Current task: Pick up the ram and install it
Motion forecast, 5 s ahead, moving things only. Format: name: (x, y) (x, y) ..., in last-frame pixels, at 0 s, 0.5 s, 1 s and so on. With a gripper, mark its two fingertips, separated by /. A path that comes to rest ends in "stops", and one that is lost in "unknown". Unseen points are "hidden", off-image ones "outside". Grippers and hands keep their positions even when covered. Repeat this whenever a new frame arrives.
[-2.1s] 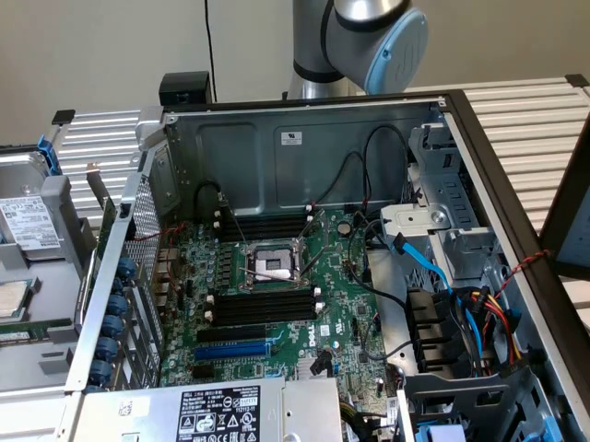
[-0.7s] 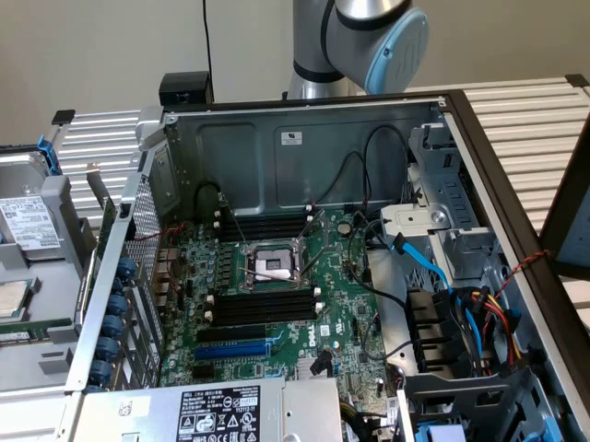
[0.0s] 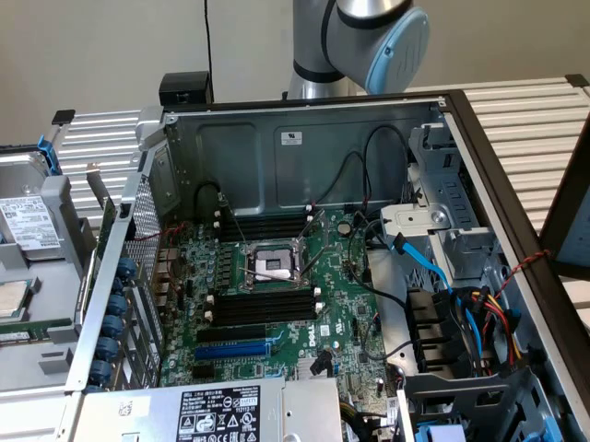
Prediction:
green RAM stick: hidden (4, 168) (8, 165) (15, 161) (21, 160) (26, 159) (37, 158) (47, 157) (55, 156) (68, 154) (87, 153)
black robot gripper: outside outside outside outside outside outside outside (16, 154)/(18, 150) (33, 153)/(35, 148) (58, 151)/(60, 147) (83, 149)/(85, 144)

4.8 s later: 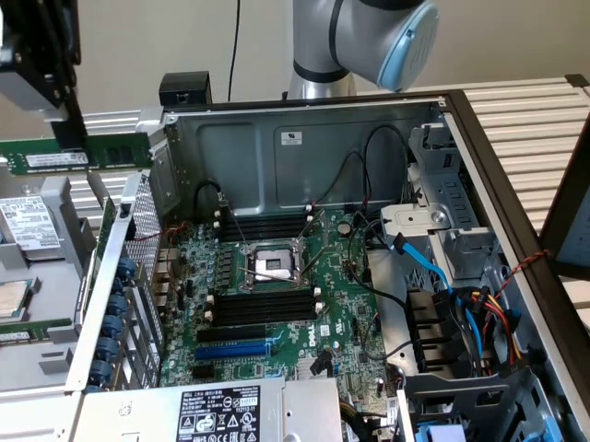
green RAM stick: (76, 154) (102, 151) (127, 149) (153, 147) (178, 146) (202, 144) (224, 142) (244, 140) (260, 139) (265, 136) (267, 129)
black robot gripper: (73, 150)/(75, 146) (99, 147)/(100, 143) (124, 145)/(125, 140) (150, 143)/(151, 138) (175, 141)/(176, 136) (200, 140)/(201, 135) (223, 138)/(224, 133) (244, 136)/(244, 132) (259, 135)/(259, 130) (265, 132)/(265, 127) (268, 126)/(268, 121)

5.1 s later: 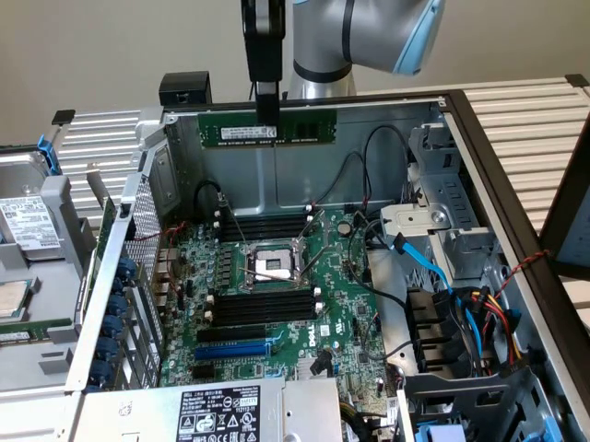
green RAM stick: (267, 128) (270, 126) (271, 124) (271, 124) (271, 124) (271, 124) (271, 124) (271, 132) (272, 142) (272, 151) (273, 161)
black robot gripper: (268, 124)/(268, 120) (270, 121)/(270, 117) (271, 120)/(271, 115) (271, 120)/(271, 115) (271, 120)/(271, 115) (271, 120)/(271, 115) (271, 120)/(271, 115) (272, 128)/(272, 123) (272, 138)/(272, 133) (273, 148)/(273, 144) (274, 158)/(274, 154)

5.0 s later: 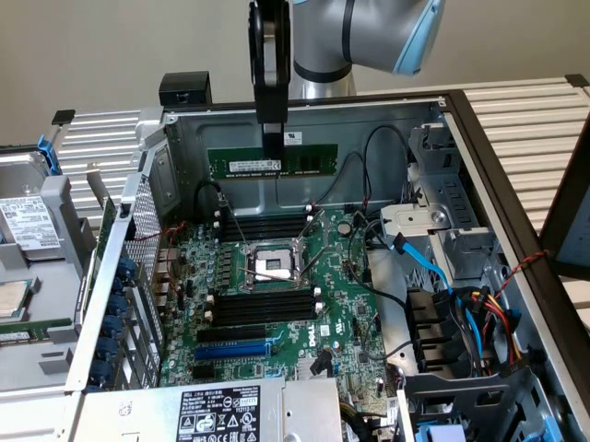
green RAM stick: (273, 161) (270, 167) (266, 172) (264, 179) (262, 188) (261, 197) (261, 207) (262, 216) (261, 225) (258, 231) (256, 238)
black robot gripper: (274, 158)/(274, 154) (270, 164)/(270, 159) (267, 170)/(267, 165) (264, 177)/(264, 172) (262, 185)/(262, 181) (261, 194)/(261, 190) (262, 204)/(262, 199) (262, 213)/(262, 208) (262, 221)/(262, 217) (259, 228)/(259, 224) (257, 236)/(257, 231)

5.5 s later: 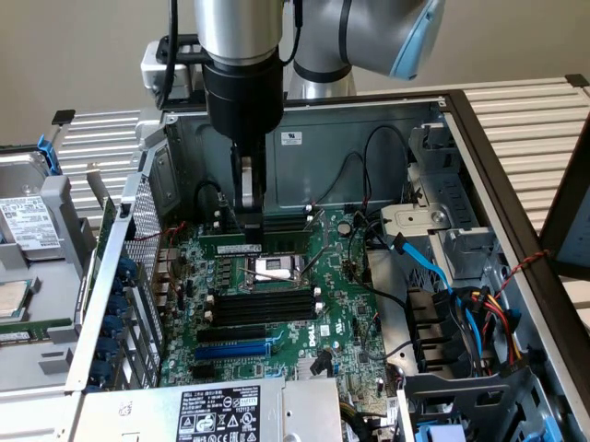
green RAM stick: (254, 245) (255, 252) (256, 258) (256, 265) (257, 272) (258, 278) (258, 281) (258, 282) stops
black robot gripper: (254, 243)/(254, 239) (255, 250)/(255, 245) (255, 257)/(255, 252) (256, 263)/(256, 259) (256, 271)/(256, 266) (257, 276)/(257, 272) (257, 279)/(257, 275) (257, 280)/(257, 275) stops

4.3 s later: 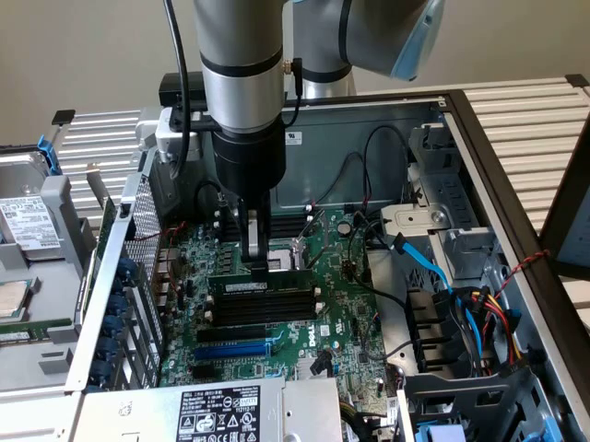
green RAM stick: (260, 284) (261, 285) (261, 286) (262, 287) (262, 289) (262, 290) (262, 290) (262, 290) (262, 293) stops
black robot gripper: (259, 281)/(259, 276) (260, 283)/(260, 278) (260, 284)/(260, 280) (261, 285)/(261, 281) (261, 287)/(261, 283) (261, 288)/(261, 283) (261, 288)/(261, 284) (261, 288)/(261, 284) (261, 291)/(261, 287) stops

